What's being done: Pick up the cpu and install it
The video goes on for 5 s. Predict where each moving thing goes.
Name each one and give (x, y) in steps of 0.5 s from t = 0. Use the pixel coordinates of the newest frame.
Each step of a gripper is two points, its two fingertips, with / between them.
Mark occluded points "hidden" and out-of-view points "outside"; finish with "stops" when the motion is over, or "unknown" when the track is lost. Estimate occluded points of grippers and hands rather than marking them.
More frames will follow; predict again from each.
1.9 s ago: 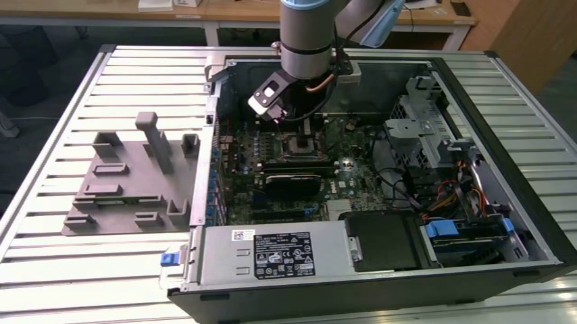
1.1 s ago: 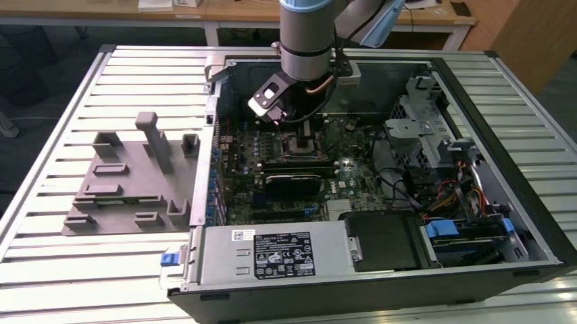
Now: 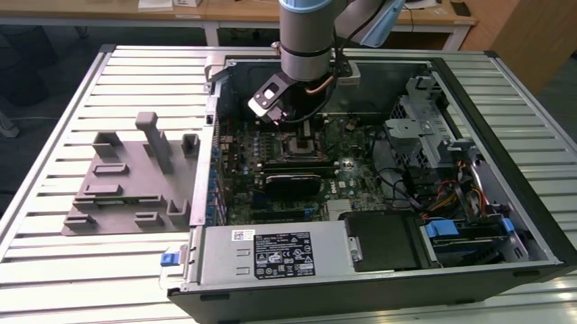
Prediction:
gripper: (301, 149)/(301, 149) (301, 149)/(301, 148) (301, 147)/(301, 147) (302, 142)/(302, 142) (303, 136)/(303, 136) (304, 133)/(304, 132) (304, 133)/(304, 132) (304, 133)/(304, 132) (304, 132)/(304, 132) (304, 130)/(304, 130) (305, 127)/(305, 127)

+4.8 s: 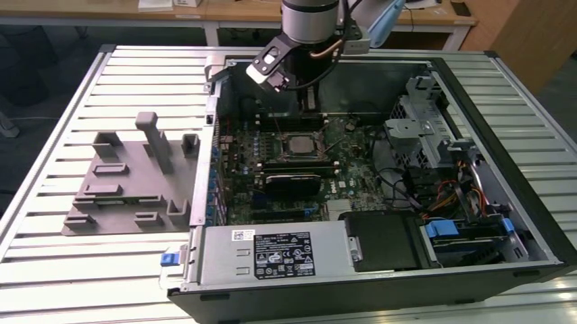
gripper: (304, 128)/(304, 128) (305, 127)/(305, 127) (305, 127)/(305, 127) (308, 127)/(308, 127) (312, 127)/(312, 126) (315, 127)/(315, 126) (319, 127)/(319, 126) (323, 127)/(323, 126) (327, 126)/(327, 126) (331, 126)/(331, 126) (336, 126)/(336, 126)

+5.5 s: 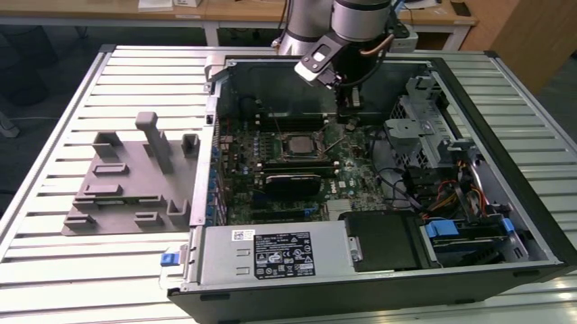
gripper: (340, 126)/(340, 126) (343, 126)/(343, 126) (347, 126)/(347, 126) (350, 127)/(350, 127) (350, 130)/(350, 130) (349, 133)/(349, 133) (349, 136)/(349, 136) (348, 136)/(348, 136) (346, 137)/(346, 136) (344, 137)/(344, 137) (340, 137)/(340, 137)

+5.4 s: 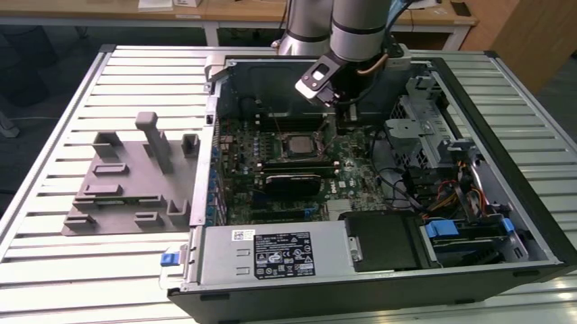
metal CPU socket load plate: (327, 134) (323, 135) (320, 135) (316, 135) (312, 136) (310, 137) (308, 138) (306, 140) (304, 142) stops
gripper: (338, 137)/(338, 137) (334, 137)/(334, 137) (330, 137)/(330, 137) (327, 137)/(327, 137) (323, 137)/(323, 137) (321, 137)/(321, 137) (319, 137)/(319, 137) (316, 137)/(315, 137) (312, 138)/(312, 138) (308, 139)/(308, 139) (307, 140)/(307, 139)

